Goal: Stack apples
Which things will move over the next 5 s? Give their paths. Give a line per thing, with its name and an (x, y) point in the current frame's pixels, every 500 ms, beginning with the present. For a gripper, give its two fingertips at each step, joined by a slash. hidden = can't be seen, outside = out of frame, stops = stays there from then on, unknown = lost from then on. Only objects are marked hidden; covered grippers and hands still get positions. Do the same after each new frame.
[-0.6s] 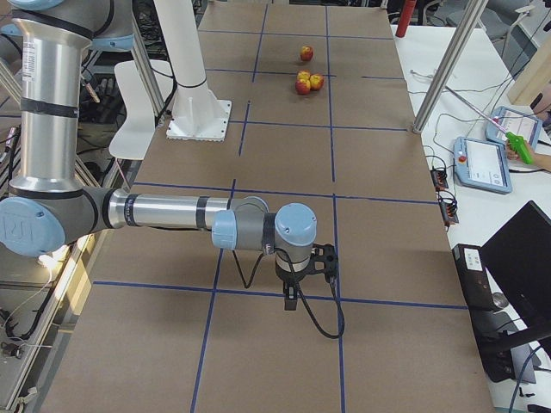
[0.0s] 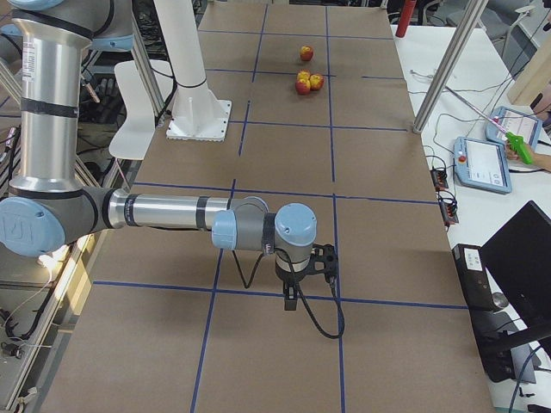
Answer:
red-yellow apple: (307, 53) (307, 53) (307, 53) (307, 53) (307, 53) (307, 53) (307, 53) (308, 54) (315, 56) (317, 60) (313, 65)
robot's left gripper: outside outside (322, 15)/(318, 22) (319, 36)/(314, 44) (313, 48)/(308, 56) (311, 53)/(306, 62) (310, 56)/(305, 65) (311, 57)/(307, 63) (319, 59)/(318, 65) (317, 67)/(317, 72) (314, 71)/(314, 77)

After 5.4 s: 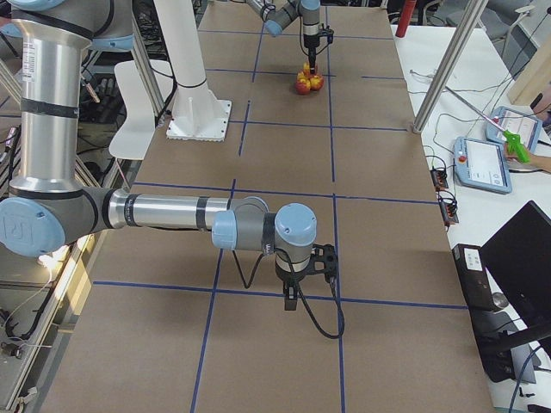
robot's left gripper: (312, 73)/(312, 79) (310, 75)/(310, 81) (311, 74)/(310, 81) (311, 71)/(310, 79) (322, 36)/(321, 45) (318, 6)/(315, 13) outside outside stops

